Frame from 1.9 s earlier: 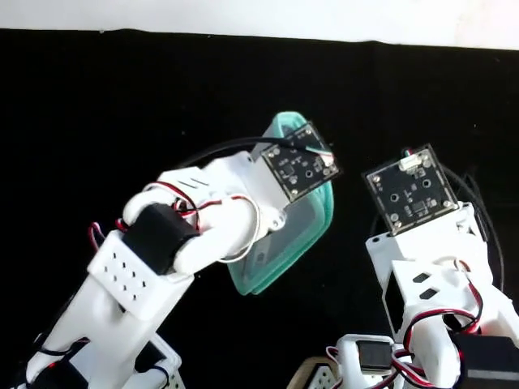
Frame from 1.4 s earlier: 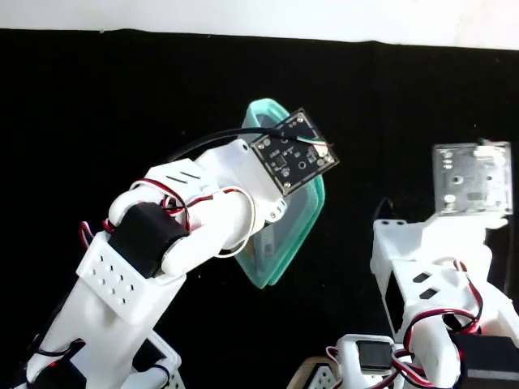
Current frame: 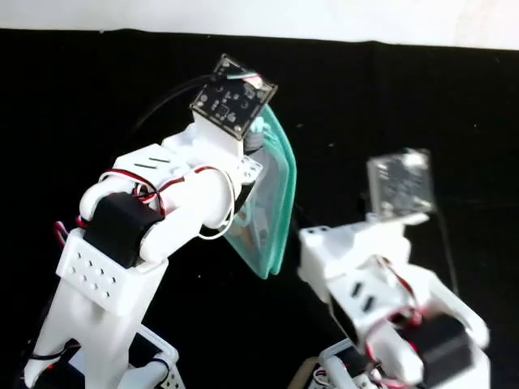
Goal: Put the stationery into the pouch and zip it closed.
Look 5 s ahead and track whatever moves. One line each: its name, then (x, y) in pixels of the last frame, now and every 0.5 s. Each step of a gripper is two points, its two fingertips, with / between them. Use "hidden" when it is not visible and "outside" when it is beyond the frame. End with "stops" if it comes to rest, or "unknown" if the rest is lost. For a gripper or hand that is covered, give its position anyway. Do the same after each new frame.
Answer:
teal mesh zipper pouch: (255, 185) (259, 177) (263, 169) (260, 169) (253, 175) (264, 186) (285, 198) (292, 205) (294, 210) (289, 217) (293, 218)
left gripper: (253, 151)/(260, 155) (261, 149)/(268, 152) (268, 146)/(275, 150) (270, 146)/(277, 149) (271, 146)/(278, 149) (271, 146)/(279, 150) (270, 147)/(297, 160) (232, 124)/(272, 137) (185, 95)/(236, 106) (186, 91)/(235, 94) (191, 96)/(233, 102)
right gripper: (297, 205)/(362, 194) (286, 200)/(347, 188) (275, 194)/(332, 181) (271, 193)/(316, 183) (269, 196)/(288, 192) (283, 209)/(295, 209) (295, 214)/(308, 211) (304, 225)/(315, 221) (312, 240)/(321, 233) (317, 255)/(324, 248) (323, 258)/(331, 250)

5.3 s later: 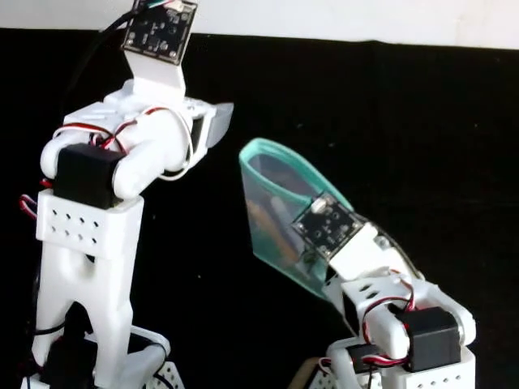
teal mesh zipper pouch: (302, 220) (321, 216) (341, 211) (378, 212) (379, 218) (381, 233) (381, 249) (382, 248) (385, 247) (385, 244) (385, 235)
left gripper: (192, 97)/(234, 104) (192, 114)/(232, 121) (192, 131)/(230, 138) (192, 139)/(229, 149) (207, 148)/(240, 159) (222, 163)/(240, 173) (280, 208)/(295, 220) (320, 215)/(336, 228) (343, 228)/(361, 245) (356, 247)/(372, 265) (332, 202)/(353, 212)
right gripper: (332, 253)/(340, 246) (339, 237)/(349, 233) (346, 220)/(359, 221) (354, 206)/(371, 210) (398, 176)/(416, 181) (457, 141)/(478, 145) (477, 111)/(501, 111) (487, 98)/(512, 98) (504, 94)/(517, 98) (509, 96)/(517, 100) (509, 98)/(517, 102)

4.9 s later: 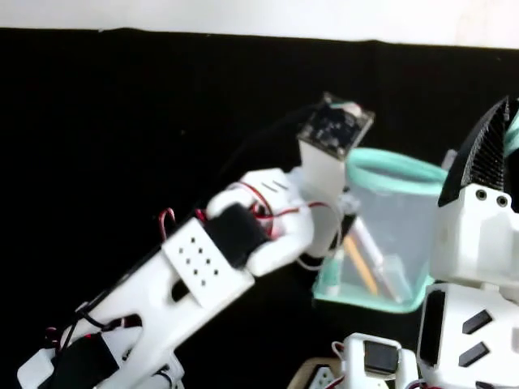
teal mesh zipper pouch: (385, 232) (384, 250) (383, 268) (383, 271) (393, 265) (401, 270) (409, 274) (424, 274) (421, 260) stops
left gripper: (337, 204)/(357, 215) (314, 191)/(336, 202) (292, 178)/(315, 188) (303, 217)/(323, 231) (331, 243)/(347, 259) (350, 222)/(365, 236) (366, 214)/(379, 228) (380, 224)/(393, 239) (358, 215)/(373, 227) (291, 174)/(317, 185) (276, 175)/(326, 202)
right gripper: (508, 96)/(517, 100) (513, 102)/(517, 110) (517, 108)/(517, 120) (517, 109)/(517, 122) (517, 107)/(517, 120) (517, 103)/(517, 115) (517, 100)/(517, 112) (517, 85)/(517, 97) (517, 69)/(517, 81) outside outside

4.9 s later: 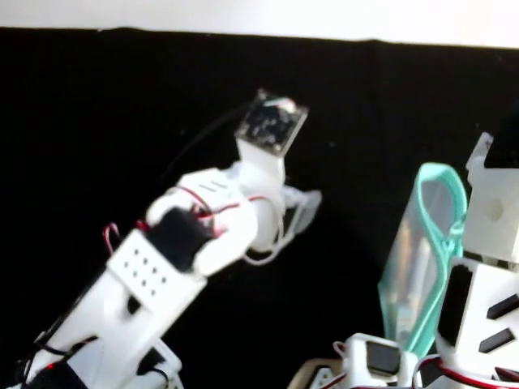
teal mesh zipper pouch: (423, 261) (422, 262) (421, 263) (424, 263) (427, 237) (412, 184) (367, 148) (351, 133) (356, 131) (360, 130) (371, 122)
left gripper: (270, 169)/(321, 193) (299, 201)/(346, 236) (328, 233)/(371, 280) (327, 232)/(335, 240) (321, 237)/(329, 246) (290, 215)/(299, 222) (241, 183)/(255, 189) (237, 167)/(253, 177) (264, 162)/(279, 178) (291, 157)/(305, 180) (309, 156)/(323, 185)

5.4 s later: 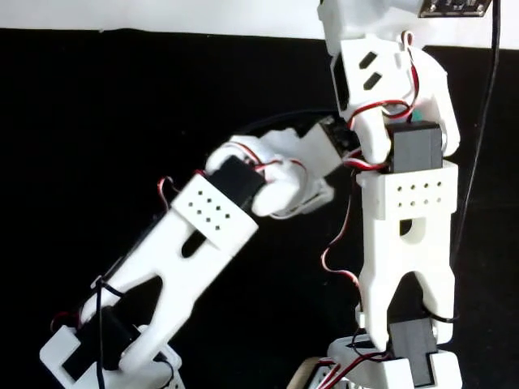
teal mesh zipper pouch: (381, 113) (382, 106) (373, 105) (347, 118) (333, 113) (331, 108) (331, 109) (326, 120) (299, 122) (252, 165) (201, 201)
left gripper: (322, 156)/(335, 190) (335, 139)/(353, 174) (344, 120)/(363, 154) (337, 103)/(354, 129) (320, 98)/(331, 111) (304, 90)/(312, 99) (298, 86)/(305, 92) (322, 94)/(329, 101) (310, 99)/(317, 105) (266, 132)/(273, 138) (227, 161)/(233, 167)

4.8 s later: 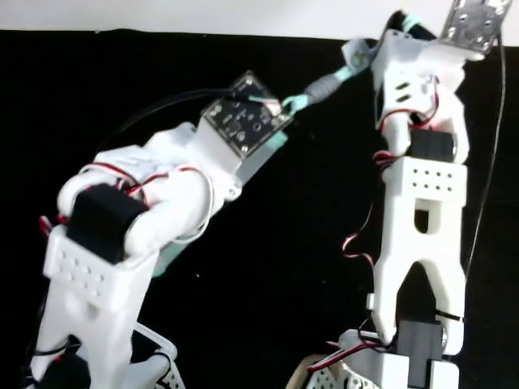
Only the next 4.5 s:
teal mesh zipper pouch: (213, 194) (182, 211) (189, 212) (193, 205) (195, 185) (200, 179) (193, 181) (184, 192) (167, 206) (134, 234)
left gripper: (234, 152)/(241, 159) (215, 173)/(221, 180) (210, 180)/(216, 187) (209, 171)/(216, 176) (206, 166)/(212, 171) (201, 177)/(208, 182) (185, 170)/(193, 175) (181, 165)/(188, 170) (175, 188)/(181, 193) (153, 219)/(160, 225)
right gripper: (399, 11)/(410, 15) (378, 46)/(391, 49) (410, 8)/(423, 8) (378, 0)/(396, 0) outside outside outside outside outside outside

